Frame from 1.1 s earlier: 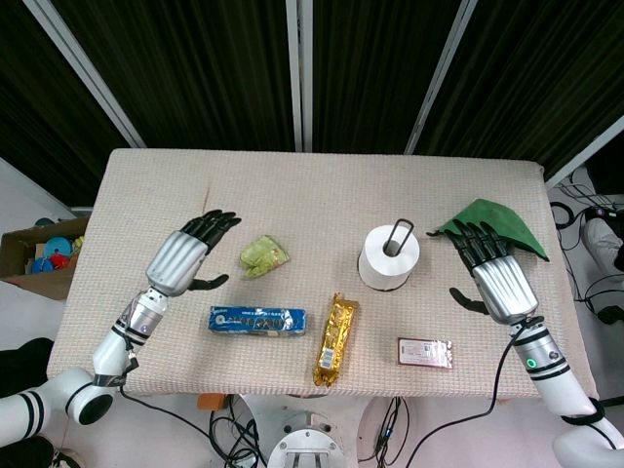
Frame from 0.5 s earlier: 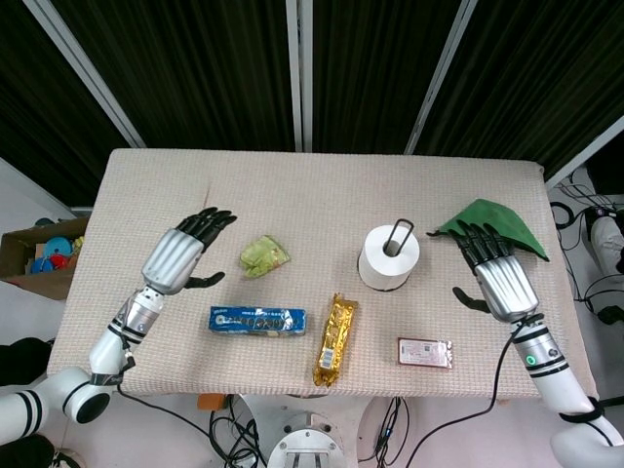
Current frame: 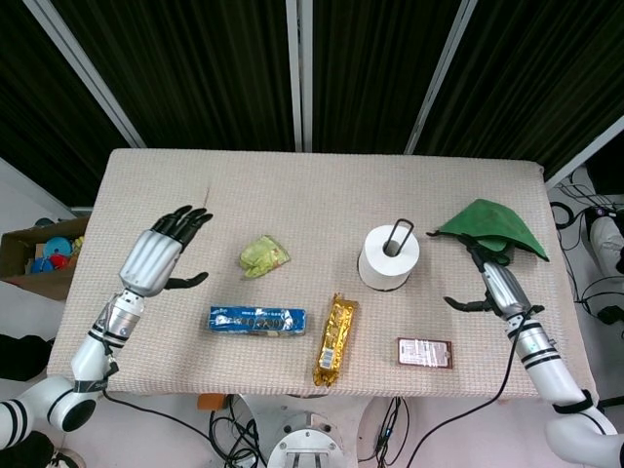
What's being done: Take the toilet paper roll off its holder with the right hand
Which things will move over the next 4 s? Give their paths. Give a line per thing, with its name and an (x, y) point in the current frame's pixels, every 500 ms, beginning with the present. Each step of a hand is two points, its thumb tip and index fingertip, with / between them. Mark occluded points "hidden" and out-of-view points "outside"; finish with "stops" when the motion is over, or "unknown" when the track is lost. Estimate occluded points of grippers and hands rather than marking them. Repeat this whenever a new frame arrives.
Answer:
white toilet paper roll: (388, 257) (388, 257) (388, 258) (389, 254) (401, 229) (431, 220) (466, 250) (456, 288) (442, 295)
black wire roll holder: (386, 256) (386, 256) (386, 256) (385, 256) (379, 255) (372, 254) stops
left robot hand: (208, 274)/(213, 215) (187, 277)/(188, 218) (182, 278)/(181, 219) (182, 279)/(182, 219) (182, 279)/(181, 219) (182, 280)/(180, 220) (184, 282)/(182, 222) (189, 284)/(188, 226) (183, 284)/(181, 225)
right robot hand: (445, 298)/(456, 237) (413, 287)/(425, 229) (395, 282)/(403, 226) (397, 272)/(403, 224) (413, 258)/(423, 200) (447, 260)/(463, 193) (480, 287)/(494, 223) (466, 311)/(471, 259) (449, 317)/(456, 258)

